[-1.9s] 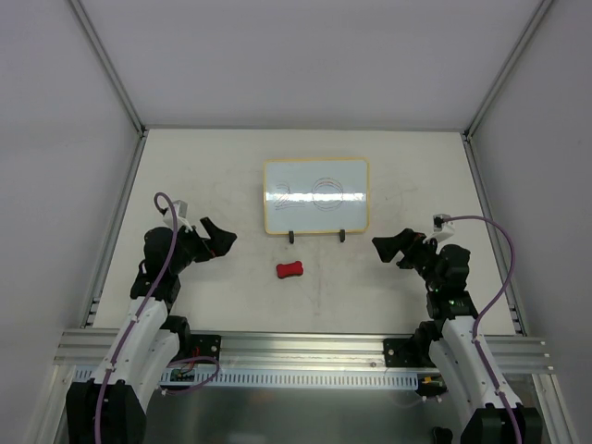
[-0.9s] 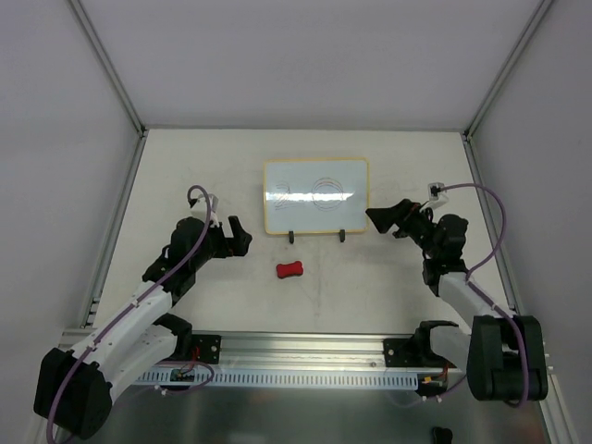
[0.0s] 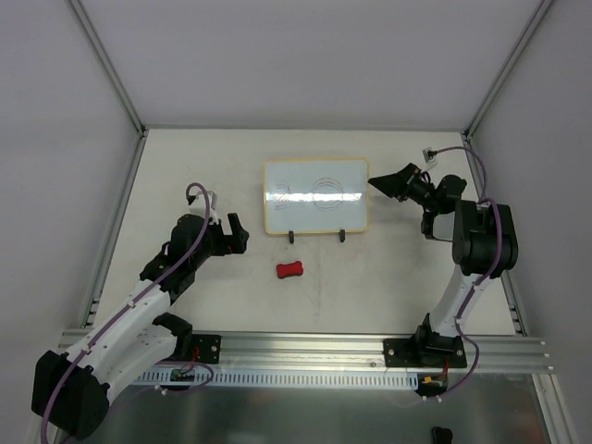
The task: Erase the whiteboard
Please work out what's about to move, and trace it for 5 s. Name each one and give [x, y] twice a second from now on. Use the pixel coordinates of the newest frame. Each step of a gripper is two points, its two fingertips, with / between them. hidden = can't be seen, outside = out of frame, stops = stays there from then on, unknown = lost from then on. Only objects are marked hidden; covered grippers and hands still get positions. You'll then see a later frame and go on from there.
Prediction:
left gripper: [249, 234]/[232, 214] [250, 234]/[234, 213] [255, 237]/[239, 214] [267, 241]/[251, 214] [277, 246]/[264, 217] [283, 250]/[273, 220] [293, 270]/[295, 238] [289, 278]/[304, 246] [288, 283]/[311, 253] [289, 284]/[314, 256] [285, 281]/[311, 253]
right gripper: [368, 180]/[388, 196] [357, 187]/[373, 196] [355, 188]/[367, 195] [355, 191]/[365, 196] [355, 186]/[364, 192] [355, 181]/[361, 185] [354, 180]/[358, 182] stops

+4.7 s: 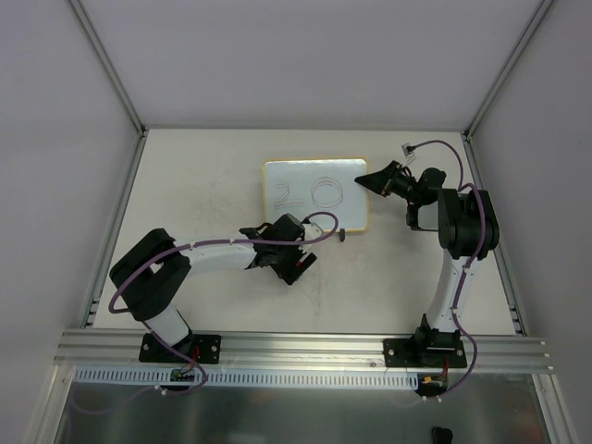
red bone-shaped eraser: [290, 269] [290, 266] [290, 257] hidden hidden hidden hidden hidden hidden hidden hidden
left gripper: [290, 284]/[314, 255] [283, 278]/[309, 250] [281, 256]/[301, 232] [276, 220]/[289, 205] [277, 198]/[291, 184] [273, 194]/[288, 184] [269, 192]/[284, 184] [268, 201]/[283, 195] [290, 214]/[305, 206] [289, 212]/[304, 206] [271, 204]/[286, 200]

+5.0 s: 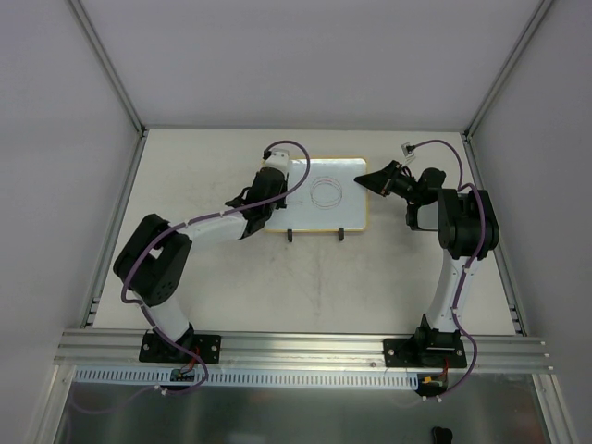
red bone-shaped eraser: hidden hidden hidden hidden [291, 196] hidden hidden [318, 214] hidden hidden hidden
left gripper: [271, 204]/[286, 200] [265, 205]/[280, 203] [283, 208]/[298, 207] [301, 205]/[316, 204] [284, 198]/[298, 197] [268, 197]/[283, 194] [272, 202]/[287, 200] [304, 211]/[318, 211] [278, 192]/[292, 192] [279, 190]/[294, 190] [312, 204]/[327, 206]

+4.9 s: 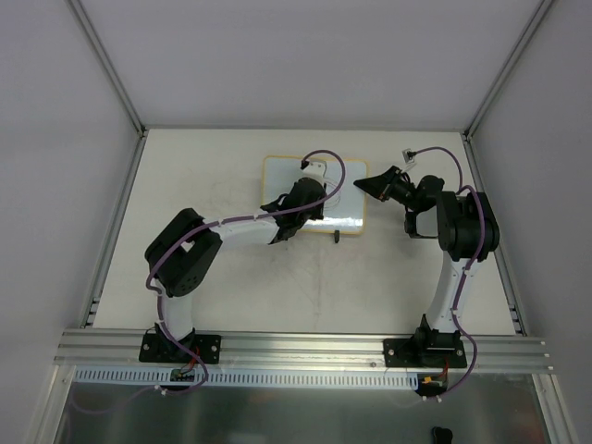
left gripper: [310, 203]/[325, 205] [319, 204]/[334, 207] [303, 195]/[318, 196] [320, 207]/[335, 209] [311, 211]/[326, 211] [321, 207]/[335, 208] [346, 210]/[360, 213] [317, 196]/[332, 198] [329, 197]/[344, 200] [331, 194]/[346, 197] [320, 182]/[335, 184]

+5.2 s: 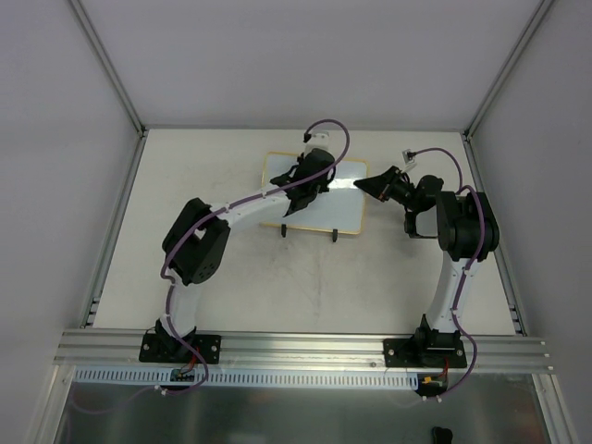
left gripper: [316, 177]/[331, 179] [352, 200]/[366, 203] [337, 190]/[351, 193] [315, 174]/[330, 176] [331, 184]/[346, 188] [318, 194]/[333, 197] [268, 197]/[283, 197] [237, 215]/[252, 215] [231, 239]/[246, 238] [230, 245]/[247, 244] [227, 247]/[251, 245]

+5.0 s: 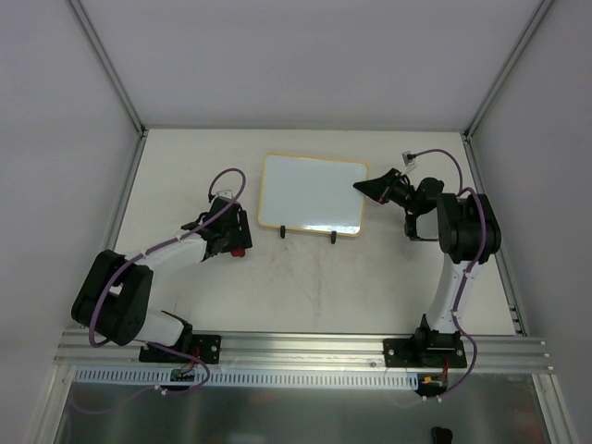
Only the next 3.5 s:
left gripper: [227, 247]/[251, 245] [227, 247]/[251, 245] [226, 247]/[251, 245] [246, 244]/[246, 218] [250, 238]/[236, 202] [249, 236]/[234, 201] [246, 238]/[231, 210] [238, 234]/[218, 220]
right gripper: [352, 184]/[356, 187] [352, 189]/[359, 193] [350, 192]/[368, 204] [358, 194]/[377, 211] [375, 191]/[391, 212] [385, 195]/[398, 222] [385, 225]/[398, 248] [386, 245]/[395, 267]

